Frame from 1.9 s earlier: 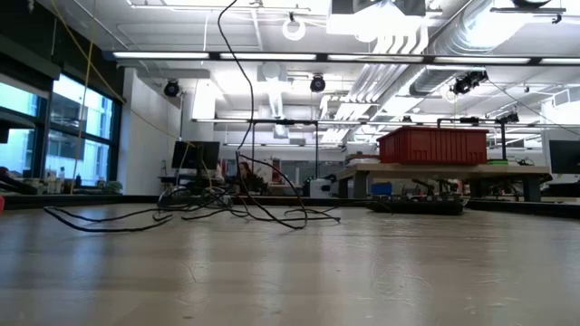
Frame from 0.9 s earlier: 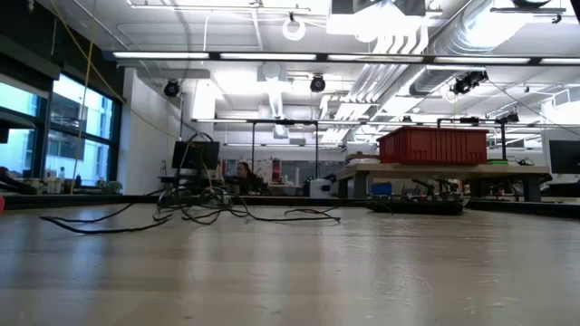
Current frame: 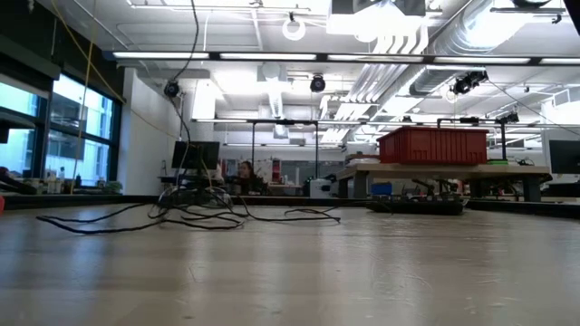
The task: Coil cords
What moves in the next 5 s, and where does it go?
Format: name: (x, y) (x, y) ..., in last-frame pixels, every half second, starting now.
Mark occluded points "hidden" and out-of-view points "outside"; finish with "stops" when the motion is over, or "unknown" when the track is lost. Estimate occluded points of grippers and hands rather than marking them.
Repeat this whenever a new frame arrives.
black cord: (182, 194) (188, 193) (191, 192) (189, 192) (191, 191) (192, 192) (188, 190) (185, 189) (180, 182) (181, 172) (191, 165)

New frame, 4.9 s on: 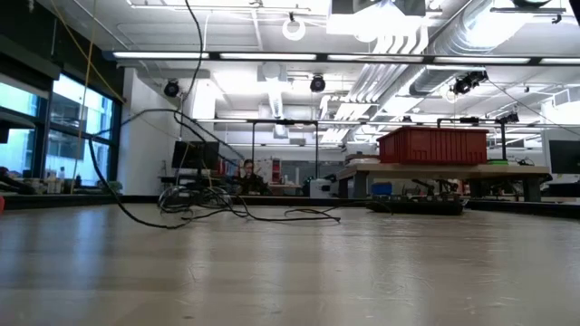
black cord: (186, 165) (206, 165) (205, 167) (215, 158) (224, 160) (223, 162) (224, 165) (226, 162) (212, 150) (213, 143) (217, 139)

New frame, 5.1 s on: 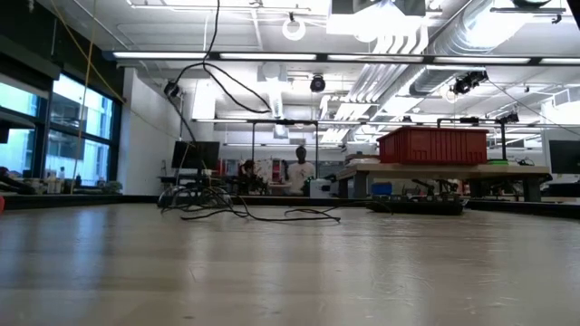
black cord: (217, 138) (229, 145) (246, 149) (223, 179) (226, 189) (235, 188) stops

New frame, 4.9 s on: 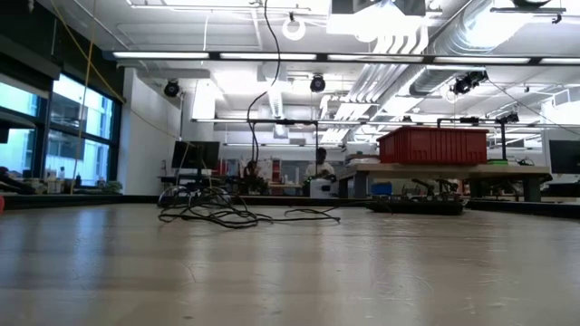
black cord: (240, 187) (228, 184) (256, 162) (254, 165) (248, 168) (259, 168) (257, 168) (255, 168) (254, 166) (256, 162) (251, 157)

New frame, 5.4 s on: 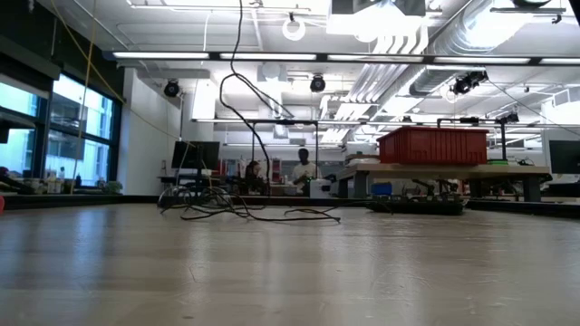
black cord: (245, 147) (256, 149) (252, 149) (249, 161) (239, 177) (246, 173) (253, 169) (260, 166) (252, 157) (242, 148) (231, 139)

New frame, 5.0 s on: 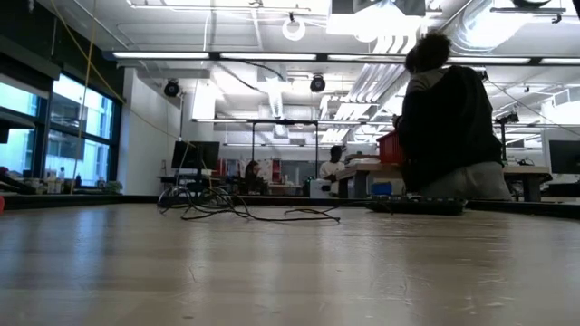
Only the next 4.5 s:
black cord: (231, 139) (228, 129) (228, 124) (230, 149) (226, 182) (212, 190) (221, 189) (224, 188) (231, 187) (231, 187)

